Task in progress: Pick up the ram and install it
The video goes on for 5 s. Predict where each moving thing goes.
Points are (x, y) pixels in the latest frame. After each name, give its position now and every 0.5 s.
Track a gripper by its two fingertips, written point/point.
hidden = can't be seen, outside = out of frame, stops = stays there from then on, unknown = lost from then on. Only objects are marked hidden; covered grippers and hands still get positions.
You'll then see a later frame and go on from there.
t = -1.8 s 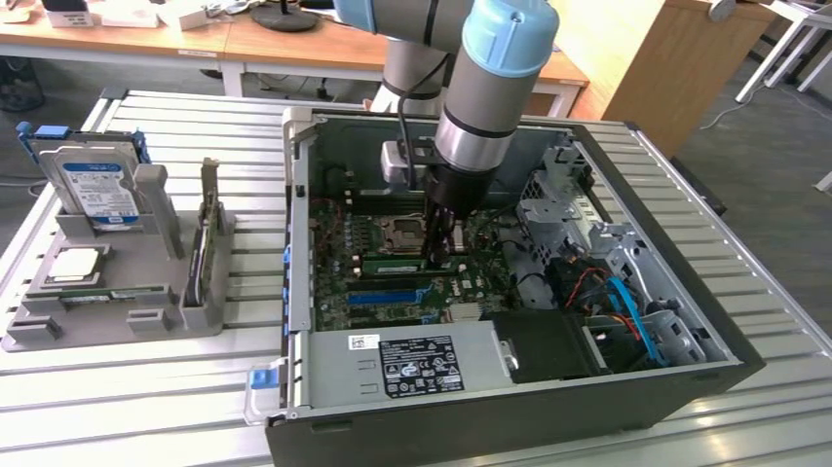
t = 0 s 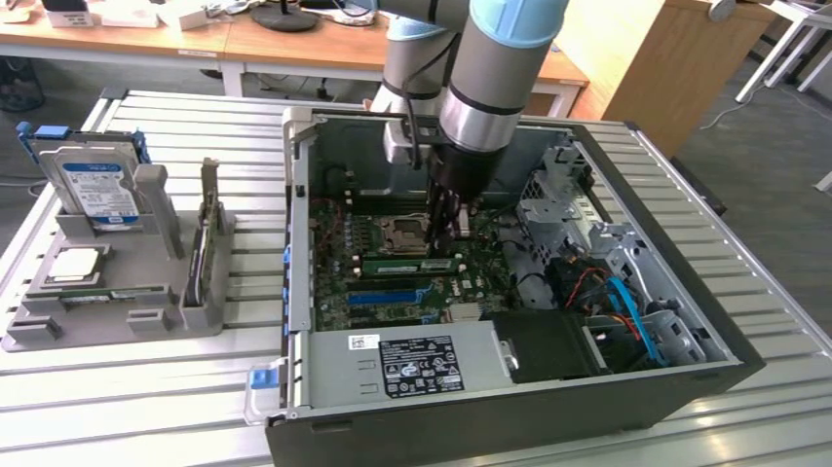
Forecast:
black robot gripper: (437, 257)/(434, 243) (438, 253)/(435, 239) (439, 249)/(436, 235) (441, 245)/(437, 231) (442, 241)/(438, 227) (443, 238)/(439, 223) stops

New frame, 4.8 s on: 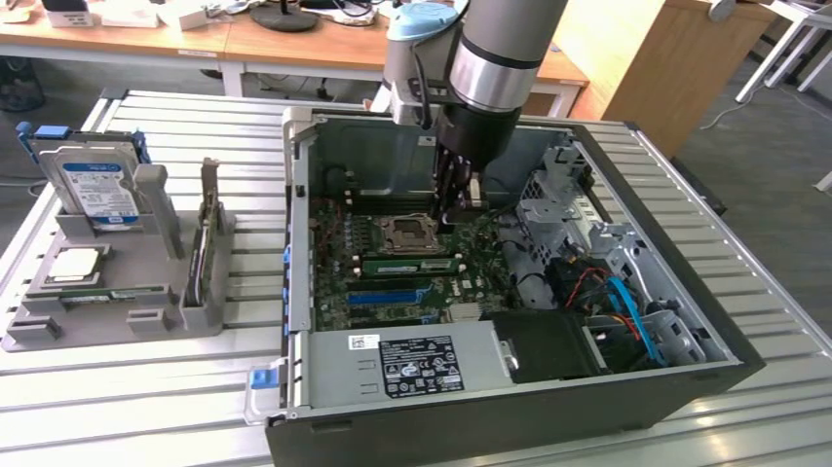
black robot gripper: (445, 235)/(441, 219) (445, 235)/(441, 219) (445, 235)/(441, 219) (445, 235)/(441, 219) (444, 232)/(441, 222) (443, 230)/(442, 224) (443, 230)/(442, 224) (445, 229)/(444, 224) (449, 228)/(447, 223) (455, 228)/(454, 223) (460, 229)/(458, 224)

